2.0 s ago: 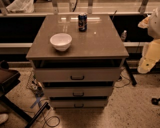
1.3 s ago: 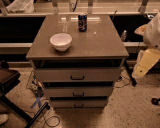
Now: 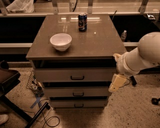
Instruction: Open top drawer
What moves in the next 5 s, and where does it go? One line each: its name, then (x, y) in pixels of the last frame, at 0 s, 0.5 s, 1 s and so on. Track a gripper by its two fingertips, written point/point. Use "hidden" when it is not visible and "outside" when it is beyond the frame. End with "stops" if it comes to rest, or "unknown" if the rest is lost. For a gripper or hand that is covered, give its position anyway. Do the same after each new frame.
white gripper with yellow fingers: (114, 55)/(111, 91) (109, 59)/(107, 93) (104, 61)/(103, 93) (102, 61)/(101, 91) (99, 63)/(98, 90) (99, 67)/(98, 86) (98, 71)/(97, 82) (99, 74)/(97, 80) stops

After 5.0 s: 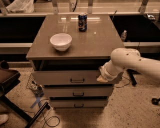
grey top drawer: (78, 73) (78, 73) (78, 73) (78, 73) (78, 74) (78, 77) (78, 79) (78, 79) (78, 81) (78, 82) (78, 82)
white gripper with yellow fingers: (99, 74)/(98, 80) (99, 71)/(98, 85) (100, 68)/(99, 91) (100, 67)/(99, 93) (100, 73)/(99, 89) (101, 80)/(100, 86) (101, 83)/(101, 88) (101, 83)/(101, 88) (102, 85)/(102, 90) (102, 88)/(102, 93) (102, 88)/(102, 93)

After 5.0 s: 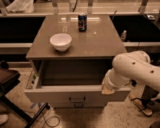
grey top drawer: (78, 82) (78, 82) (78, 82) (78, 82) (78, 82) (78, 82) (78, 82) (78, 82) (78, 82) (78, 83) (78, 86)
white gripper with yellow fingers: (102, 88)/(102, 93) (102, 88)/(102, 93) (102, 88)/(102, 93) (102, 84)/(103, 97) (104, 73)/(106, 101) (106, 68)/(109, 99) (106, 72)/(108, 89) (105, 76)/(105, 82) (102, 81)/(102, 83) (98, 85)/(98, 88) (96, 90)/(96, 92)

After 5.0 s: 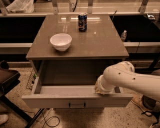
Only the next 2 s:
grey top drawer: (78, 86) (78, 91) (78, 94) (78, 96) (78, 97)
white gripper with yellow fingers: (96, 90)/(96, 92) (97, 98)/(98, 101) (97, 102)/(98, 105) (97, 103)/(98, 106) (98, 104)/(99, 107)

